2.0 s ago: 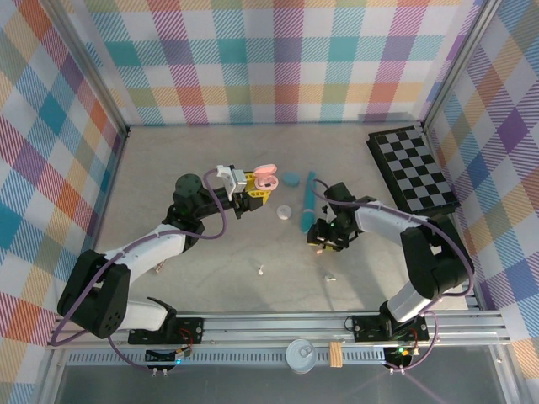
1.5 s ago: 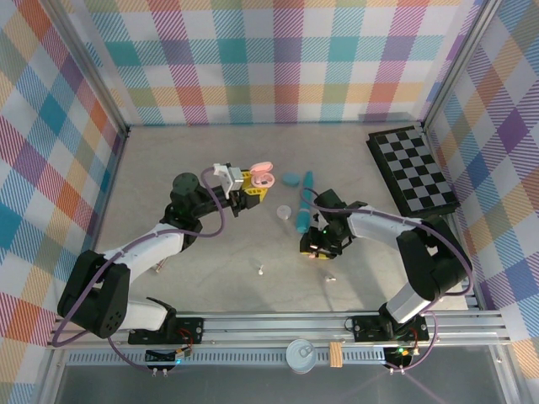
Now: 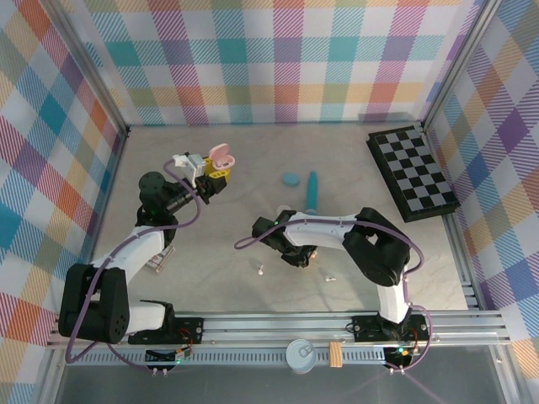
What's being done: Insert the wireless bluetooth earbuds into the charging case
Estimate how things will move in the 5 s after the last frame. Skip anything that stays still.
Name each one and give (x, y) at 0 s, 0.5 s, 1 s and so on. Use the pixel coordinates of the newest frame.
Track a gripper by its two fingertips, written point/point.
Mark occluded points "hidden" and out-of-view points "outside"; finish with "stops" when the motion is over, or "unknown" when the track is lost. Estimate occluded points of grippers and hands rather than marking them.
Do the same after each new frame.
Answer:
pink charging case: (222, 158) (222, 158) (222, 158) (223, 159) (233, 164) (248, 175) (261, 187) (263, 194) stops
robot's left gripper: (222, 162)/(228, 169) (221, 161)/(228, 169) (222, 162)/(228, 169) (222, 162)/(228, 169) (232, 168)/(238, 176) (252, 180)/(256, 189) (262, 189)/(266, 199) (264, 198)/(266, 207) stops
robot's right gripper: (307, 257)/(312, 248) (309, 256)/(314, 247) (311, 255)/(315, 248) (312, 254)/(315, 249) (302, 233)/(306, 229) (282, 211)/(287, 207) (273, 195)/(277, 193) stops

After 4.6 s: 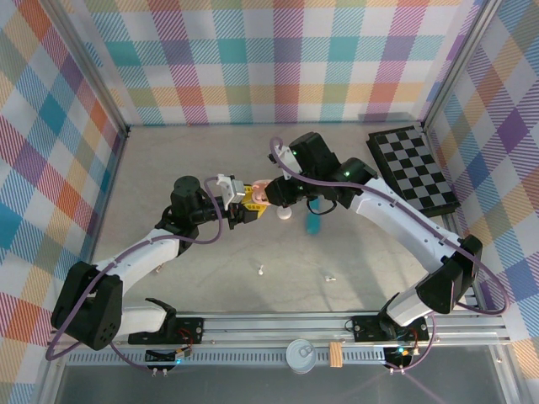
pink charging case: (262, 193) (262, 193) (261, 191) (262, 191) (262, 186) (259, 178) (259, 173) (259, 174) (305, 182) (339, 193) (342, 199)
robot's left gripper: (263, 195)/(266, 205) (263, 195)/(266, 205) (263, 194)/(266, 204) (263, 191)/(266, 202) (262, 190)/(266, 199) (260, 177)/(264, 187) (260, 171)/(265, 181) (259, 168)/(268, 188) (268, 184)/(281, 212) (281, 205)/(291, 233) (274, 197)/(290, 221)
robot's right gripper: (268, 194)/(273, 192) (269, 195)/(274, 193) (265, 195)/(276, 191) (262, 182)/(282, 175) (258, 177)/(279, 175) (271, 172)/(283, 182) (264, 167)/(266, 176) (264, 170)/(265, 173) (313, 181)/(315, 185) (344, 192)/(346, 197) (347, 187)/(359, 204)

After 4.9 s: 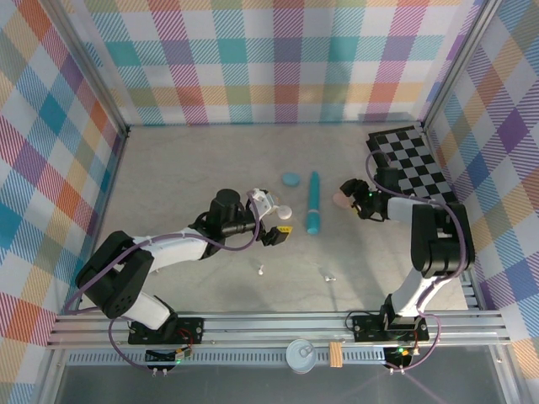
white round charging case: (284, 212) (284, 212) (284, 212) (285, 212) (278, 214) (269, 217) (260, 219) (258, 215) (258, 210) (260, 198) (263, 186)
robot's left gripper: (278, 201)/(291, 228) (240, 186)/(265, 195) (212, 184)/(239, 185) (211, 188)/(238, 189) (210, 193)/(236, 192) (215, 194)/(234, 189) (247, 217)/(259, 211) (258, 220)/(262, 217) (258, 209)/(261, 207) (262, 177)/(263, 177) (265, 173)/(266, 173)
robot's right gripper: (343, 190)/(353, 205) (328, 187)/(348, 197) (273, 206)/(293, 205) (279, 212)/(294, 210) (279, 216)/(291, 211) (268, 220)/(274, 208) (258, 226)/(262, 212) (255, 227)/(259, 213) (261, 224)/(268, 202) (274, 185)/(276, 180) (272, 176)/(271, 174)

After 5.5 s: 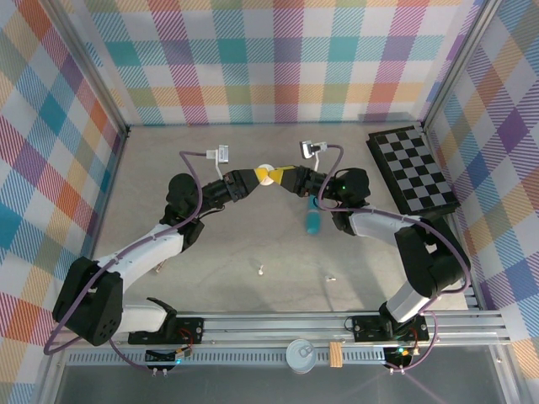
white round charging case: (265, 174) (271, 189) (277, 208) (279, 218) (279, 217) (279, 215) (278, 214) (275, 214) (270, 208) (264, 203) (267, 211)
robot's left gripper: (267, 172)/(267, 172) (256, 181)/(266, 195) (272, 206)/(278, 229) (278, 213)/(279, 227) (280, 215)/(281, 224) (280, 215)/(280, 220) (277, 219)/(277, 224) (276, 215)/(277, 220) (268, 210)/(270, 215) (262, 204)/(264, 208) (267, 213)/(267, 218)
robot's right gripper: (270, 174)/(269, 173) (272, 182)/(273, 180) (281, 216)/(282, 212) (283, 218)/(283, 215) (282, 217)/(283, 213) (282, 214)/(283, 207) (279, 204)/(284, 188) (297, 188)/(311, 176) (321, 235)/(342, 237) (317, 265)/(338, 265) (291, 241)/(303, 229)

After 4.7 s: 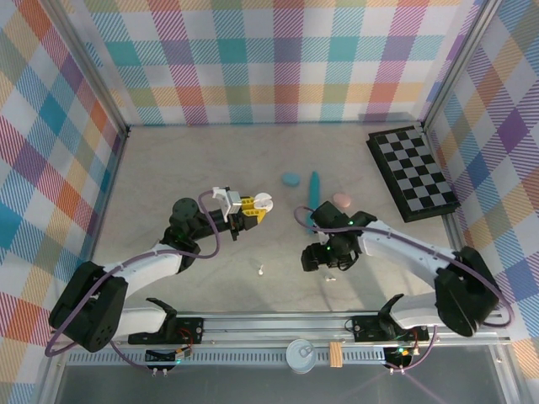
white round charging case: (263, 203) (268, 212) (270, 212) (270, 212) (268, 213) (268, 212) (269, 210) stops
robot's left gripper: (262, 205)/(264, 209) (269, 215)/(269, 220) (272, 216)/(271, 221) (272, 216)/(271, 220) (272, 212)/(271, 222) (272, 209)/(271, 220) (271, 213)/(271, 216) stops
robot's right gripper: (309, 266)/(330, 264) (280, 228)/(288, 213) (275, 227)/(277, 219) (274, 222)/(275, 218) (273, 221)/(274, 218) (273, 220)/(274, 216) (274, 217)/(275, 214) (274, 214)/(279, 202) (276, 197)/(287, 183) (273, 215)/(282, 194) (275, 195)/(289, 182)

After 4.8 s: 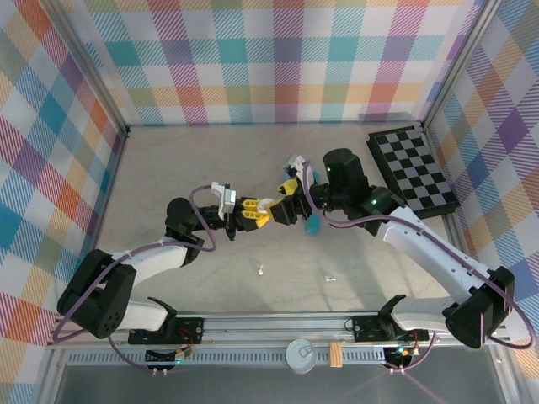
white earbud: (330, 279) (330, 279) (330, 279) (329, 280) (328, 281) (328, 281) (328, 281) (328, 280) (328, 281) (327, 275) (321, 244)
robot's right gripper: (268, 207)/(279, 191) (290, 187)/(307, 177) (318, 246)/(340, 245) (315, 271)/(336, 273) (312, 280)/(331, 281) (315, 276)/(334, 277) (318, 274)/(334, 275) (321, 279)/(333, 280) (326, 280)/(333, 281) (327, 279)/(332, 279) (319, 241)/(324, 242)

